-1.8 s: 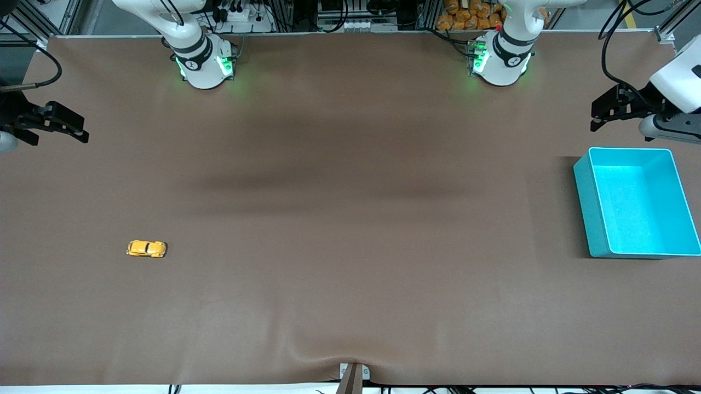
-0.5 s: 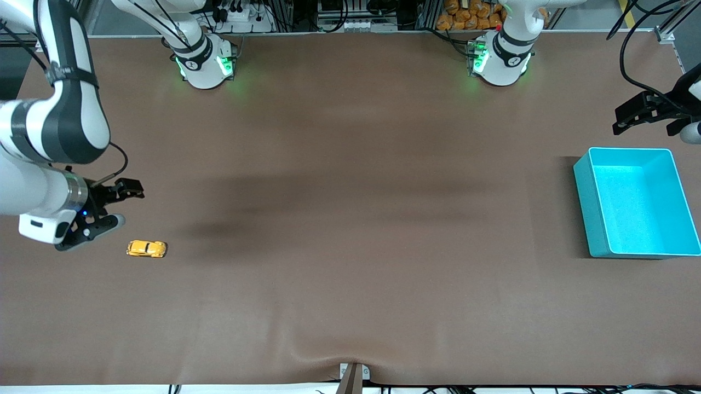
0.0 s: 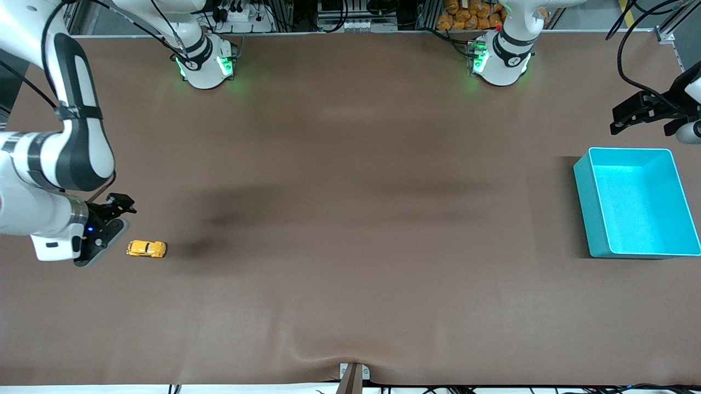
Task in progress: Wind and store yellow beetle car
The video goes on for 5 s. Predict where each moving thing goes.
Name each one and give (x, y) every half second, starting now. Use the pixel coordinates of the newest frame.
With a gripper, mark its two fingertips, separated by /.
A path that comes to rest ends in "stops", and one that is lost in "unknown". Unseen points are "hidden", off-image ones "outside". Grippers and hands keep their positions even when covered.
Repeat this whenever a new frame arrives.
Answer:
yellow beetle toy car: (147, 250) (147, 250) (147, 250) (147, 250) (147, 250) (146, 250) (138, 249) (120, 245) (102, 241) (115, 241) (175, 247)
robot's left gripper: (614, 131)/(663, 131) (613, 131)/(662, 131) (613, 131)/(662, 132) (612, 131)/(662, 131) (612, 131)/(661, 131) (612, 131)/(661, 131) (612, 131)/(661, 132) (611, 131)/(660, 132) (607, 133)/(656, 134) (598, 134)/(646, 136) (597, 135)/(644, 137)
robot's right gripper: (106, 236)/(131, 210) (117, 253)/(133, 223) (125, 257)/(132, 228) (135, 262)/(141, 233) (140, 259)/(144, 238) (141, 255)/(144, 242) (134, 254)/(137, 241) (115, 251)/(118, 238) (89, 245)/(93, 232) (74, 243)/(81, 223) (61, 253)/(70, 224)

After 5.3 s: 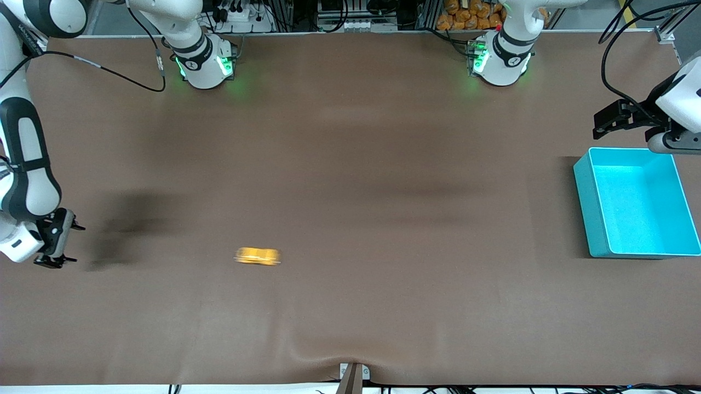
yellow beetle toy car: (257, 256) (421, 265) (503, 265) (584, 265) stops
robot's left gripper: (596, 135)/(644, 137) (595, 136)/(642, 138) (594, 136)/(642, 138) (591, 138)/(637, 140) (567, 189)/(603, 174) (546, 243)/(564, 213) (556, 267)/(560, 235) (570, 275)/(569, 244) (587, 279)/(587, 249) stops
robot's right gripper: (73, 259)/(81, 230) (96, 267)/(101, 238) (98, 266)/(102, 237) (98, 265)/(102, 236) (98, 265)/(102, 236) (99, 266)/(104, 236) (110, 264)/(114, 235) (101, 252)/(110, 220) (91, 230)/(108, 198) (76, 198)/(101, 168) (97, 172)/(128, 146)

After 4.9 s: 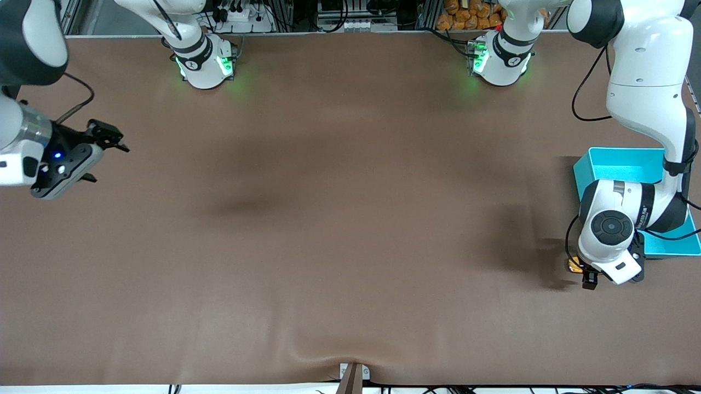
yellow beetle toy car: (588, 265) (588, 265) (588, 265) (593, 263) (599, 262) (623, 234) (643, 210) (638, 209) (633, 212) (627, 214) (620, 217)
robot's left gripper: (586, 281)/(588, 252) (588, 279)/(590, 252) (589, 274)/(590, 259) (585, 279)/(587, 264) (595, 273)/(602, 259) (628, 244)/(642, 233) (636, 218)/(652, 208) (634, 213)/(648, 205) (626, 217)/(640, 209) (621, 218)/(634, 210) (616, 222)/(642, 207)
robot's right gripper: (95, 177)/(125, 149) (79, 153)/(115, 131) (45, 134)/(89, 123) (27, 128)/(71, 123) (24, 125)/(68, 125) (11, 123)/(57, 123) stops

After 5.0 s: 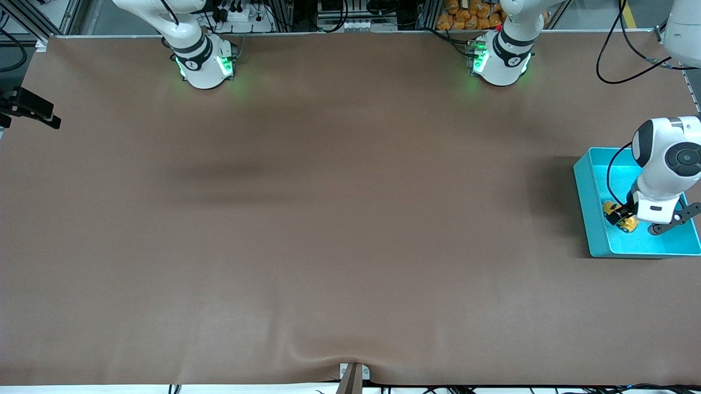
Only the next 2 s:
robot's left gripper: (616, 223)/(643, 207) (635, 221)/(671, 209) (637, 207)/(677, 195) (636, 180)/(680, 176) (608, 165)/(657, 168)

